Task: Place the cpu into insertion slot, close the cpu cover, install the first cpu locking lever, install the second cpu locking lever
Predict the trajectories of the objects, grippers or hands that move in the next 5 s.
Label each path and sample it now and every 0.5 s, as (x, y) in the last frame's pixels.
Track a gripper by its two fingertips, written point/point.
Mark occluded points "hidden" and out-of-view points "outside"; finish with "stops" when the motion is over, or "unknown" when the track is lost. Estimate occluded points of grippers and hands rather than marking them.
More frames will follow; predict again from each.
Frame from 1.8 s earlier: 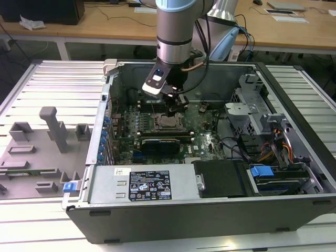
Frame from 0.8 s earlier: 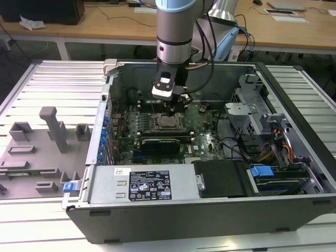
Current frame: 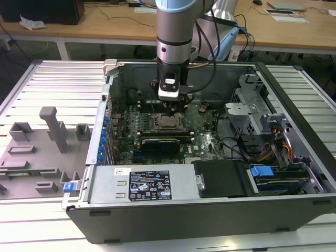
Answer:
gripper: (170, 115)/(170, 115) (170, 115)/(170, 115) (170, 115)/(170, 115) (170, 115)/(170, 115) (170, 115)/(170, 114) (170, 114)/(170, 114) (170, 114)/(169, 114) (169, 114)/(169, 114) (169, 114)/(169, 114) (170, 110)/(169, 110) (170, 108)/(170, 108)

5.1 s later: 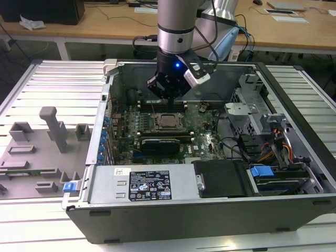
gripper: (170, 108)/(170, 108) (170, 108)/(170, 108) (170, 108)/(170, 108) (170, 108)/(170, 108) (170, 108)/(170, 108) (163, 108)/(162, 108) (158, 108)/(158, 108) (152, 108)/(151, 108) (147, 107)/(147, 107) (145, 102)/(145, 102) (144, 100)/(144, 100)

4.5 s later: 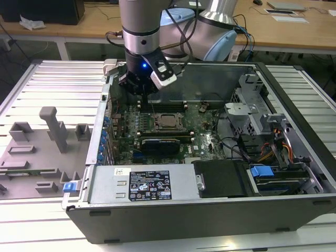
thin metal cpu locking lever: (153, 108) (153, 108) (153, 107) (153, 107) (155, 107) (163, 109) (165, 109) stops
gripper: (145, 102)/(145, 102) (144, 100)/(144, 100) (146, 100)/(146, 100) (149, 100)/(149, 100) (153, 100)/(153, 100) (158, 100)/(157, 100) (161, 100)/(161, 100) (166, 101)/(166, 101) (167, 101)/(167, 101) (170, 102)/(170, 102) (171, 103)/(171, 103)

